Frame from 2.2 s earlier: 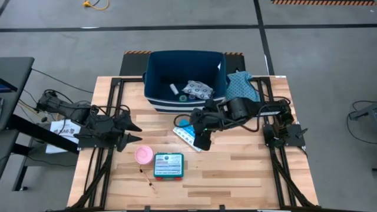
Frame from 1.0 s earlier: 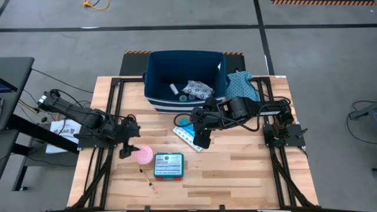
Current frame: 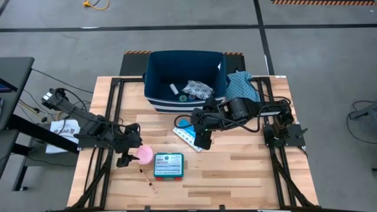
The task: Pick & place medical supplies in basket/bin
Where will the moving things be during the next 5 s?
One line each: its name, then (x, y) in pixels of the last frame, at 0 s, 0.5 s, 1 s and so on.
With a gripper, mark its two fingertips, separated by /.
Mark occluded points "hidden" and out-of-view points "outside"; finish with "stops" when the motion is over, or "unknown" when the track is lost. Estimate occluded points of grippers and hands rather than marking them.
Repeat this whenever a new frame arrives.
robot's left gripper: (142, 146)/(140, 160) (143, 150)/(139, 163) (145, 149)/(140, 162) (147, 149)/(142, 162) (139, 154)/(138, 167) (131, 165)/(135, 176) (145, 176)/(151, 183) (148, 187)/(155, 194) (131, 178)/(139, 187) (132, 174)/(140, 183) (133, 171)/(142, 179)
robot's right gripper: (195, 131)/(198, 120) (195, 131)/(198, 120) (194, 131)/(198, 120) (195, 131)/(198, 120) (197, 131)/(200, 120) (197, 131)/(201, 120) (197, 121)/(201, 110) stops

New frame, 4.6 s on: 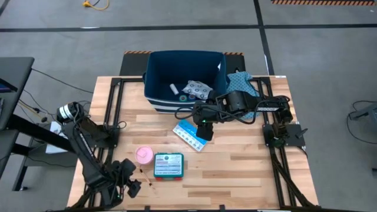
clear jar with pink lid and strap: (144, 155) (144, 155) (144, 155) (144, 155) (144, 155) (144, 155) (144, 155) (145, 154) (147, 151) (148, 148) (148, 148)
robot's left gripper: (132, 174)/(141, 183) (134, 171)/(143, 179) (136, 170)/(145, 176) (138, 169)/(148, 175) (139, 169)/(147, 174) (142, 172)/(146, 174) (145, 178)/(146, 179) (147, 169)/(148, 170) (149, 150)/(150, 151) (153, 135)/(153, 135) (151, 137)/(153, 138)
robot's right gripper: (199, 122)/(203, 111) (199, 122)/(202, 111) (199, 121)/(202, 110) (199, 118)/(202, 107) (198, 119)/(201, 108) (197, 119)/(200, 108) (197, 119)/(200, 108) (194, 119)/(196, 108) (196, 119)/(198, 107) (199, 119)/(200, 108) (200, 119)/(201, 108)

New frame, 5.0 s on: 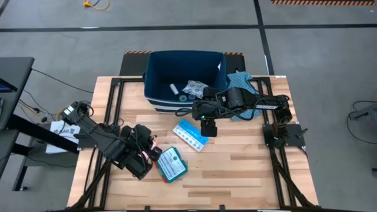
robot's left gripper: (151, 137)/(153, 138) (151, 143)/(159, 148) (147, 153)/(156, 159) (147, 153)/(156, 159) (149, 157)/(157, 162) (149, 156)/(157, 161) (148, 155)/(157, 161) (149, 157)/(157, 162) (149, 156)/(157, 161) (150, 156)/(154, 159) (149, 156)/(153, 158)

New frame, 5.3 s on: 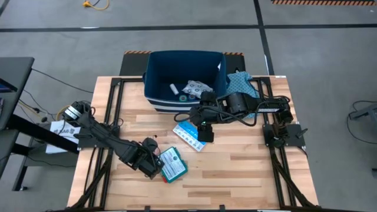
clear jar with pink lid and strap: (149, 147) (149, 147) (149, 147) (149, 146) (151, 143) (153, 125) (150, 110) (146, 88) (157, 78) (163, 80) (168, 85)
robot's left gripper: (150, 156)/(153, 159) (151, 157)/(153, 159) (153, 154)/(153, 155) (152, 132)/(152, 132) (149, 122)/(149, 122) (147, 110)/(147, 110) (140, 83)/(140, 83) (138, 54)/(138, 54) (147, 43)/(147, 43) (164, 42)/(164, 42) (173, 56)/(173, 56)
robot's right gripper: (196, 124)/(197, 113) (195, 124)/(196, 112) (195, 124)/(196, 112) (194, 124)/(196, 112) (193, 122)/(194, 110) (194, 120)/(195, 109) (194, 115)/(195, 104) (191, 108)/(193, 96) (180, 86)/(185, 77) (185, 78)/(191, 70) (188, 79)/(193, 71)

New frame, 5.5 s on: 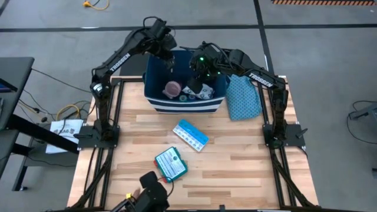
robot's left gripper: (173, 57)/(174, 57) (167, 52)/(170, 57) (148, 72)/(149, 78) (146, 99)/(147, 104) (149, 116)/(148, 122) (150, 122)/(148, 126) (150, 125)/(150, 129) (144, 139)/(142, 144) (142, 144)/(140, 149) stops
robot's right gripper: (189, 79)/(194, 71) (189, 79)/(194, 71) (189, 79)/(194, 71) (185, 88)/(189, 79) (205, 104)/(211, 93) (208, 143)/(216, 134) (194, 167)/(200, 157) (184, 155)/(191, 149) (173, 164)/(181, 159) (172, 163)/(174, 162) (171, 174)/(172, 173)

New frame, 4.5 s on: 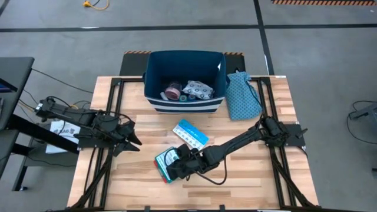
robot's left gripper: (142, 145)/(140, 151) (142, 145)/(140, 150) (143, 139)/(142, 146) (144, 142)/(143, 150) (146, 145)/(145, 153) (146, 145)/(145, 153) (147, 146)/(146, 154) (147, 146)/(146, 153) (147, 146)/(146, 153) (149, 147)/(148, 154) (149, 152)/(149, 153)
robot's right gripper: (172, 163)/(174, 162) (171, 174)/(172, 173) (174, 183)/(178, 180) (174, 184)/(181, 178) (175, 186)/(181, 182) (176, 178)/(181, 179) (170, 178)/(172, 181) (167, 181)/(169, 181) (163, 177)/(167, 170) (181, 141)/(185, 131) (196, 162)/(197, 154)

